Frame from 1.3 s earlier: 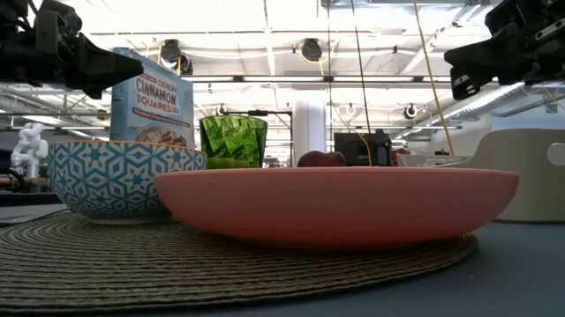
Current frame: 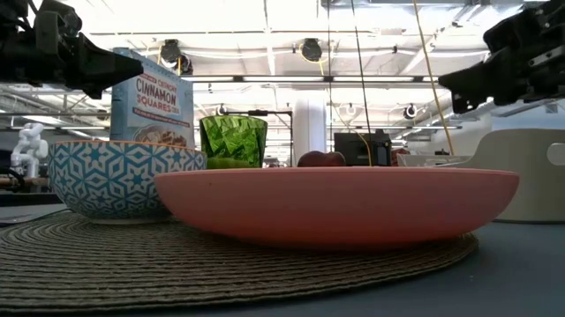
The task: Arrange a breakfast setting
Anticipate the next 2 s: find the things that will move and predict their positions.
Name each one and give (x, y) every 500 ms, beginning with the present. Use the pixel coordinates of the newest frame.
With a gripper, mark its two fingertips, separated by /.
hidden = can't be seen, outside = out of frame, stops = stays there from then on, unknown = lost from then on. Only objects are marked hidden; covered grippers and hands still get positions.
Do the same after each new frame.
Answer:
robot's right gripper: (441, 88)/(441, 88) (431, 106)/(431, 106) stops

